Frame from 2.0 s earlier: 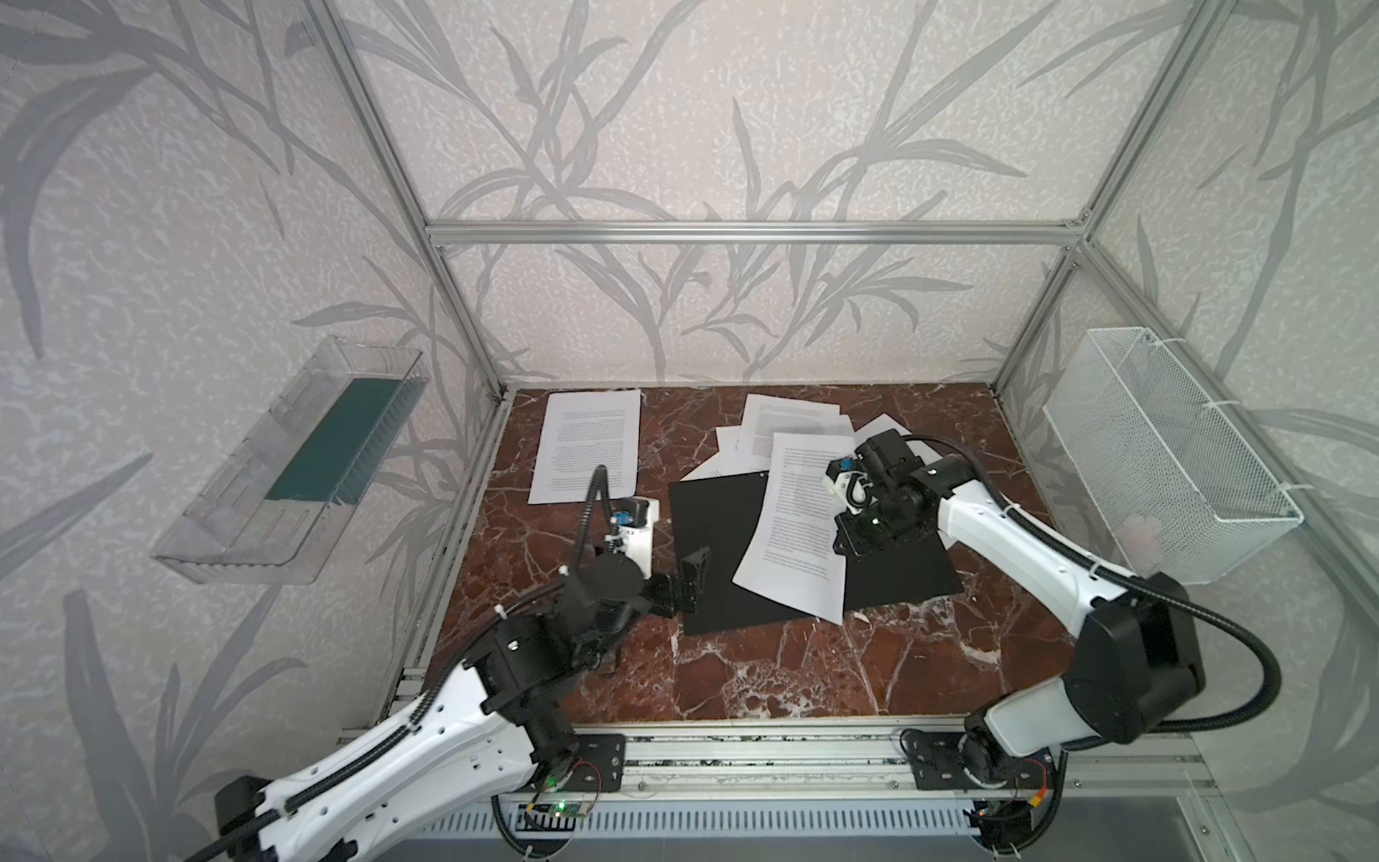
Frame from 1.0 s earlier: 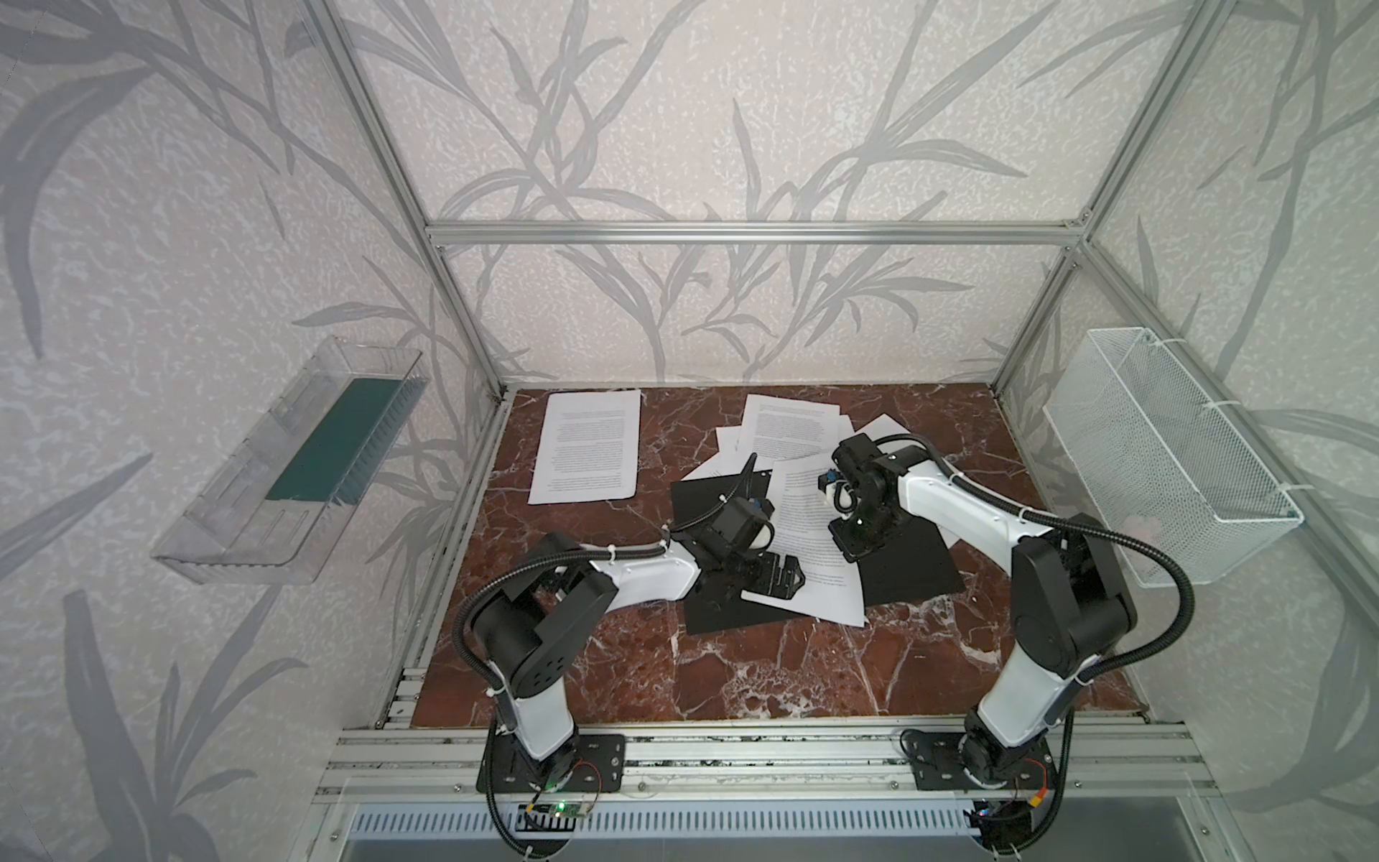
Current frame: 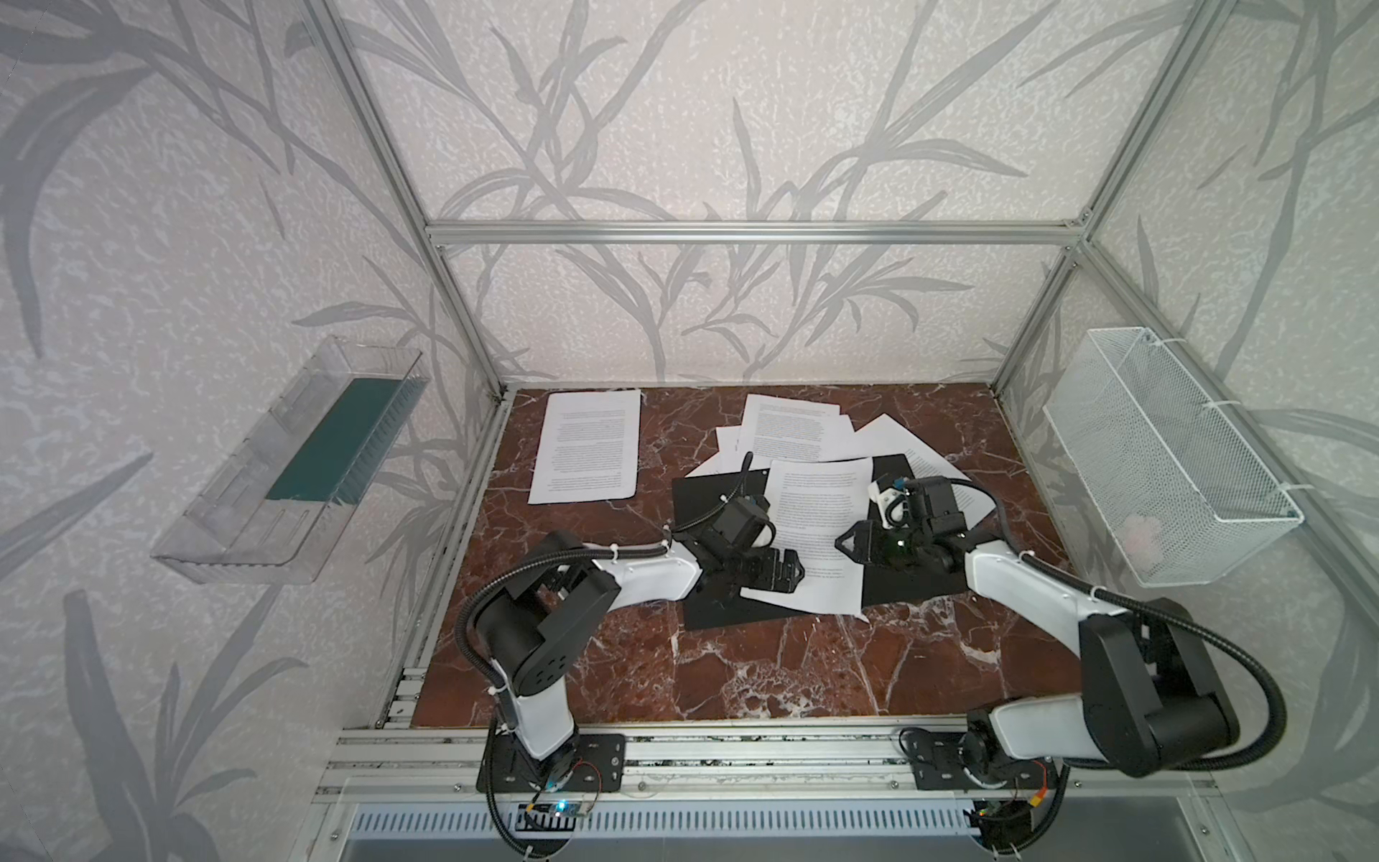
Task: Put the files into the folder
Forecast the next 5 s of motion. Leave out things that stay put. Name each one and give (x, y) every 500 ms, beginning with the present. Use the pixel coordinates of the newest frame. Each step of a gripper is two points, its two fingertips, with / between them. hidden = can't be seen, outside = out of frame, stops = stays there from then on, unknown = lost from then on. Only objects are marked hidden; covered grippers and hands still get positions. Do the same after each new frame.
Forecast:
printed paper sheet: (810, 534) (813, 532) (813, 531) (814, 530) (814, 530) (830, 496) (845, 497) (858, 510) (872, 523) stops
robot's right gripper: (835, 543)/(856, 548) (843, 543)/(860, 549) (849, 547)/(860, 552) (853, 543)/(858, 547) (850, 545)/(854, 547) (857, 504)/(859, 504) (895, 522)/(897, 522) (928, 517)/(930, 516) (915, 522)/(917, 522) stops

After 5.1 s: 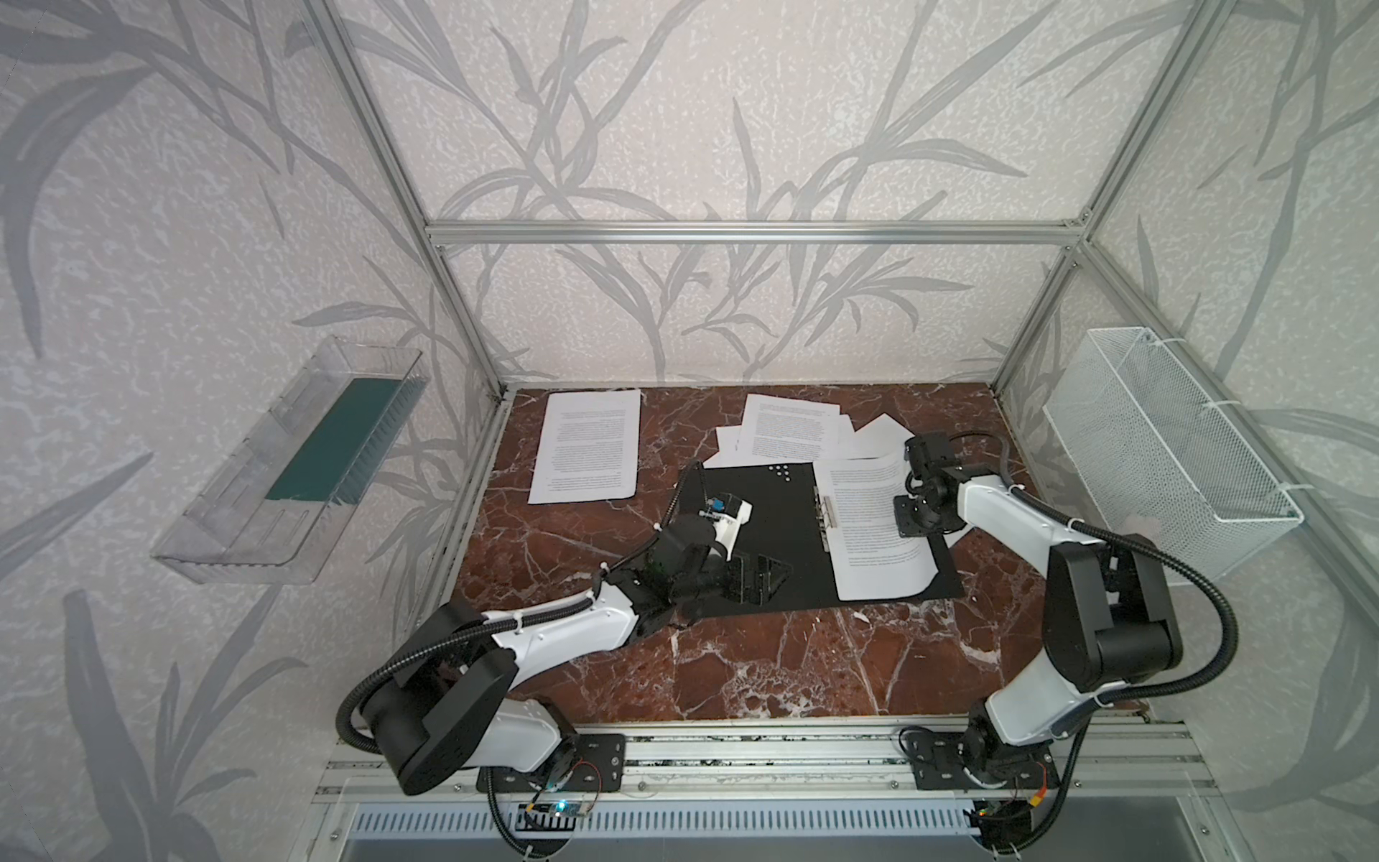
robot's right gripper: (916, 524)/(919, 524) (921, 527)/(923, 527) (917, 528)/(920, 527) (910, 530)/(925, 528) (909, 529)/(937, 526) (908, 525)/(957, 521) (900, 507)/(956, 515) (838, 531)/(867, 528) (825, 518)/(845, 516) (826, 521)/(837, 520) (823, 521)/(831, 521)

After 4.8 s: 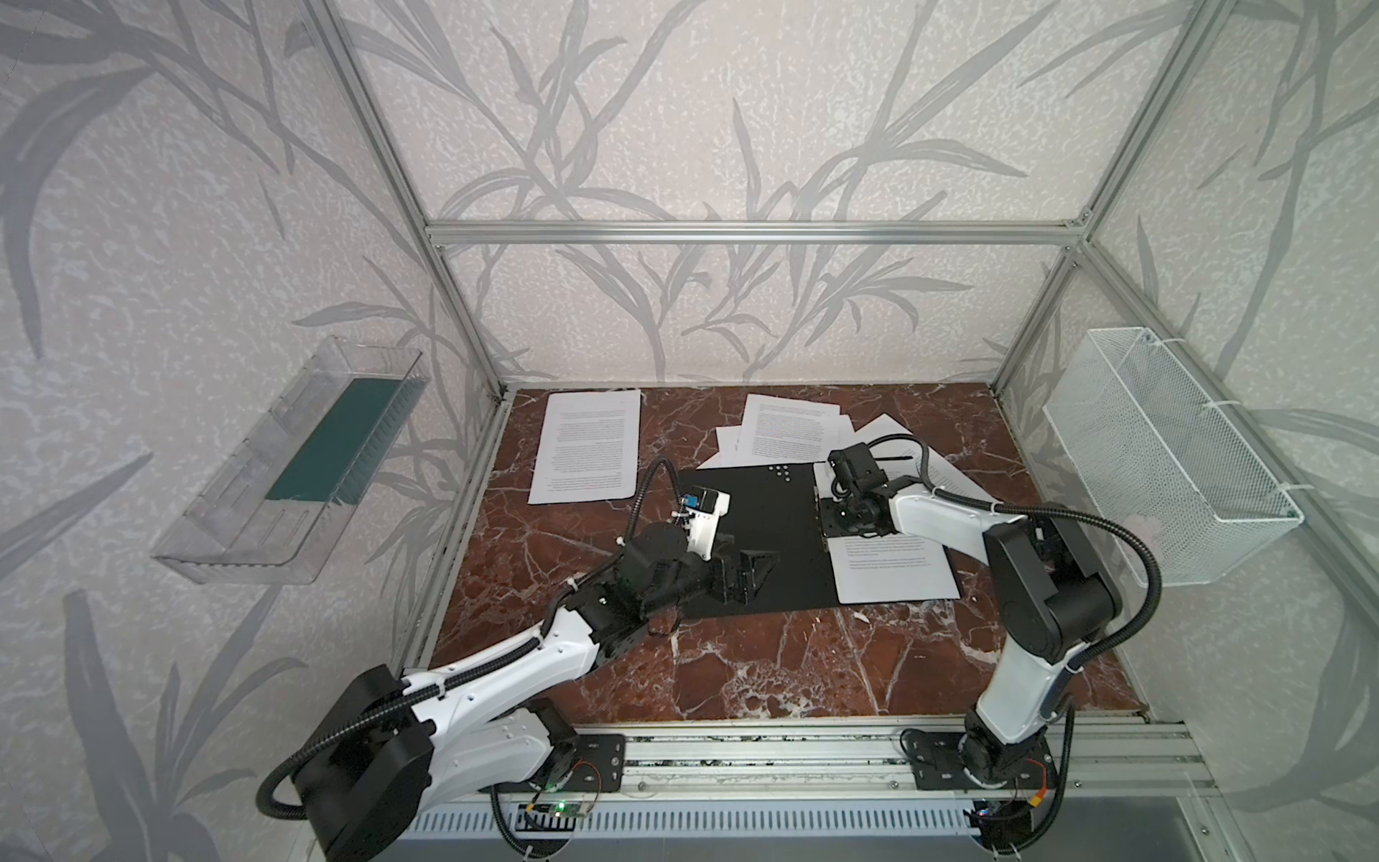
printed paper sheet: (883, 530) (869, 533) (851, 540) (821, 564) (806, 574) stops
open black folder: (817, 534) (801, 540) (782, 551) (749, 571) (731, 576) stops
robot's left gripper: (735, 539)/(777, 557) (734, 538)/(777, 556) (732, 537)/(775, 554) (712, 533)/(759, 547) (707, 531)/(755, 544) (707, 531)/(755, 544) (695, 532)/(745, 542) (714, 505)/(763, 515) (648, 471)/(699, 471) (615, 469)/(652, 477) (608, 481)/(637, 491)
robot's right gripper: (825, 522)/(834, 521) (815, 521)/(821, 520) (786, 535)/(792, 535) (749, 555)/(755, 556) (745, 560)/(751, 562) (740, 558)/(750, 560) (729, 546)/(760, 546) (781, 546)/(827, 538) (808, 567)/(851, 559) (795, 568)/(832, 560) (794, 568)/(832, 559)

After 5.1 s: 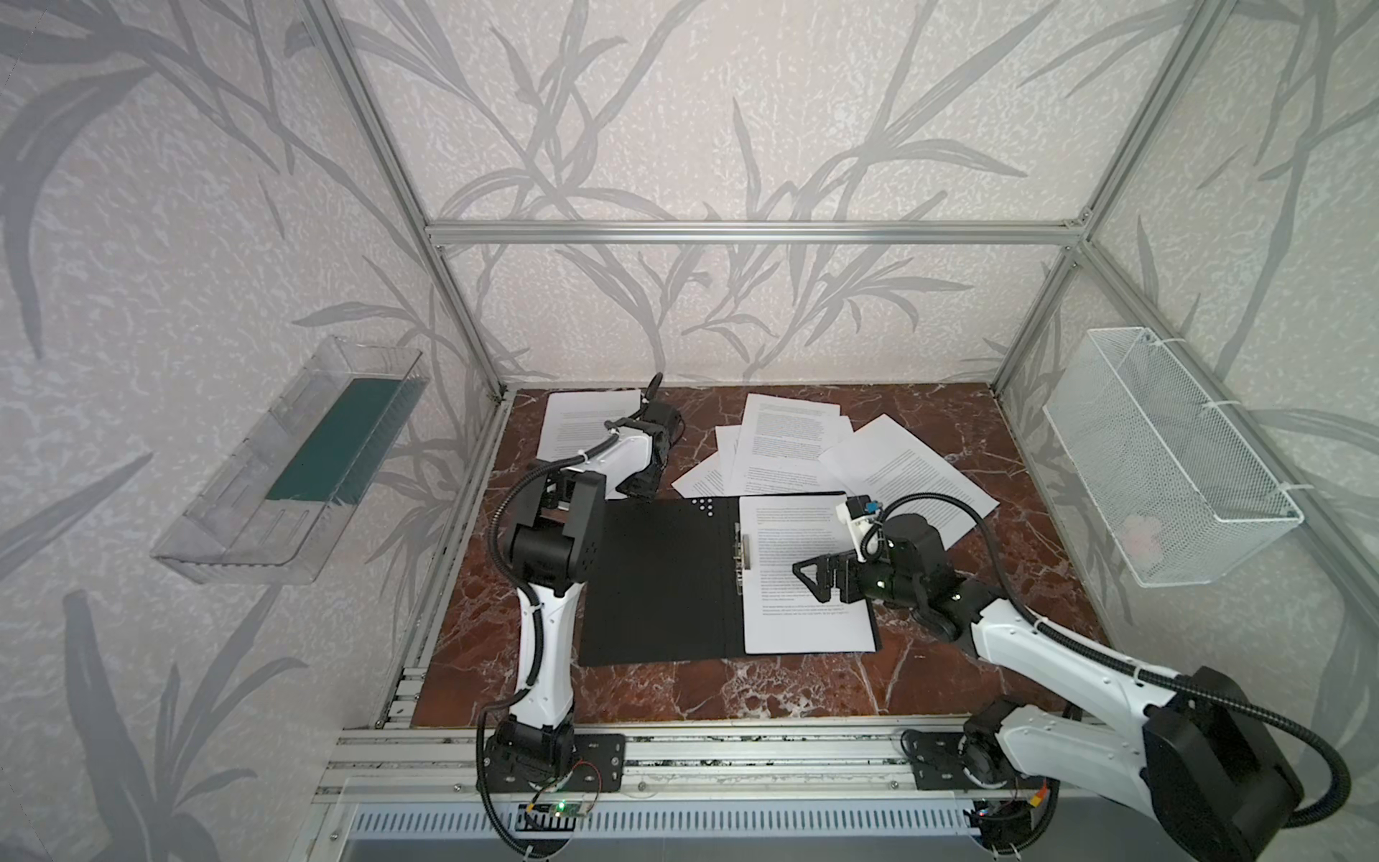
robot's left gripper: (605, 482)/(632, 491) (603, 477)/(623, 484) (603, 479)/(610, 481) (601, 470)/(603, 470) (694, 438)/(695, 439) (642, 436)/(680, 455) (633, 463)/(672, 479) (617, 474)/(654, 487) (606, 474)/(639, 485) (607, 482)/(625, 487) (606, 492)/(607, 492)
robot's right gripper: (794, 568)/(832, 559) (794, 568)/(831, 559) (794, 567)/(831, 558) (797, 563)/(835, 553) (810, 557)/(852, 548) stops

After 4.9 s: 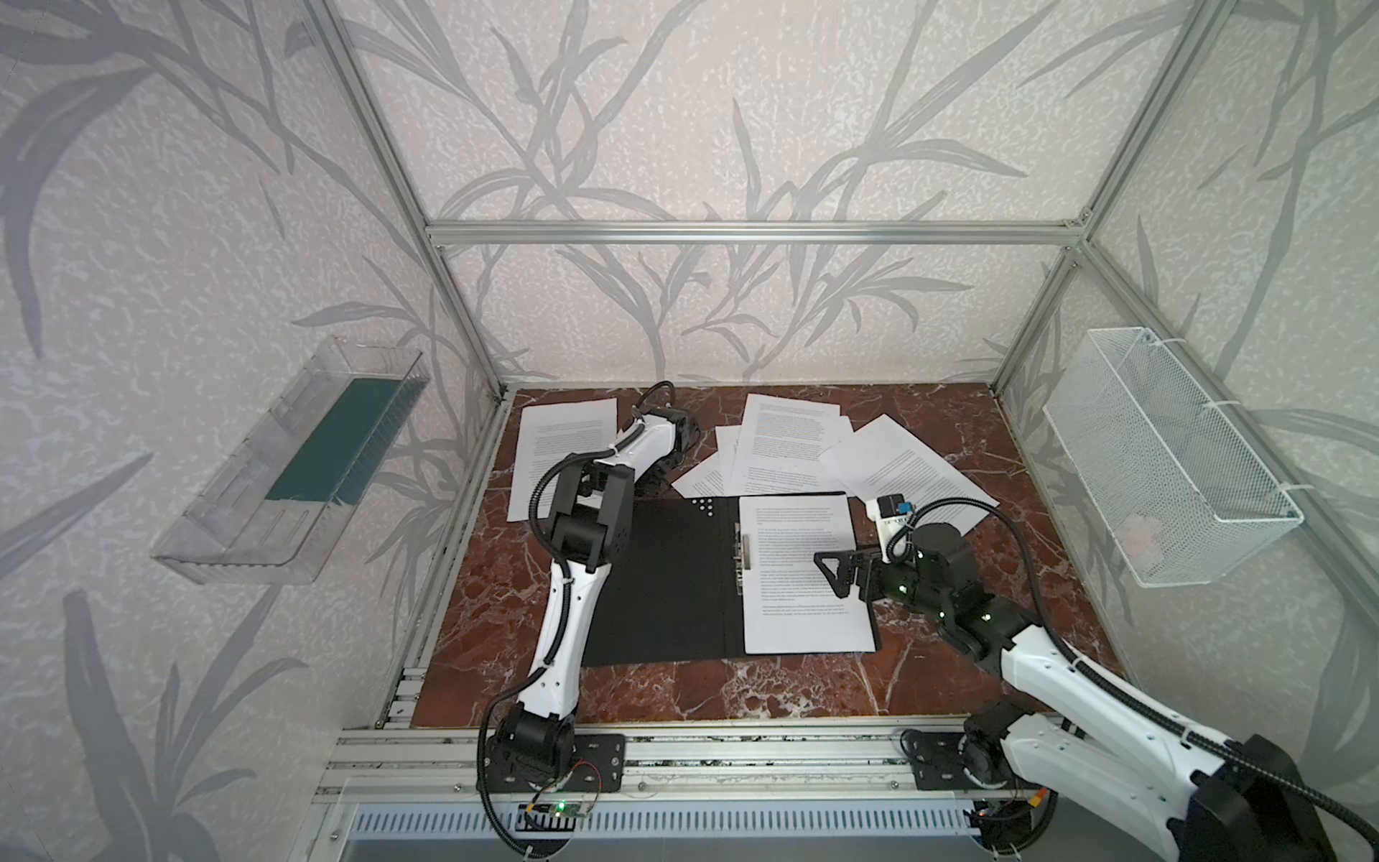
printed paper sheet: (565, 459) (584, 420) (693, 444) (802, 468) (779, 495) (770, 518) (768, 538) (773, 550) (772, 550) (770, 548) (745, 547)
robot's left gripper: (606, 490)/(612, 491) (614, 466)/(616, 466) (736, 455)/(738, 456) (732, 487)/(733, 489) (719, 487)/(720, 489) (708, 502)/(709, 503) (632, 508)/(687, 524) (641, 548)/(690, 535) (693, 586)/(725, 566) (710, 564)/(716, 558) (678, 531)/(679, 530)
robot's right gripper: (816, 557)/(855, 549) (816, 556)/(856, 549) (848, 543)/(889, 550) (859, 539)/(899, 548) (889, 534)/(932, 541) (871, 544)/(913, 552) (866, 544)/(907, 551) (855, 549)/(894, 556) (849, 548)/(887, 554) stops

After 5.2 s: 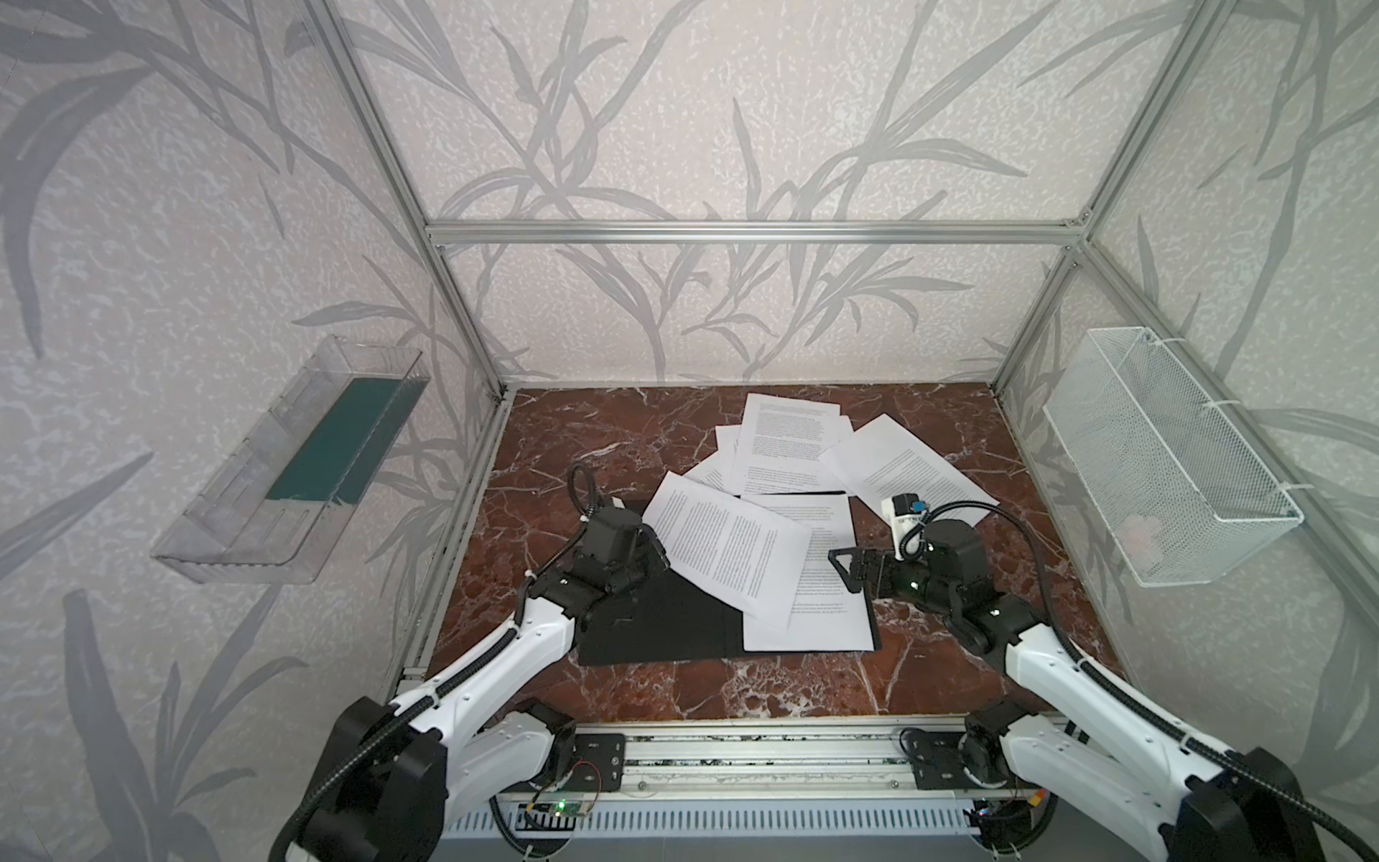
printed paper sheet: (728, 547) (742, 571) (749, 571) (748, 568) (749, 563) (751, 560) (752, 564) stops
robot's right gripper: (830, 555)/(871, 553) (798, 549)/(841, 540) (758, 525)/(797, 515) (749, 545)/(780, 539) (746, 537)/(768, 532) (748, 528)/(768, 525) (750, 516)/(772, 514) (751, 523)/(773, 522) stops

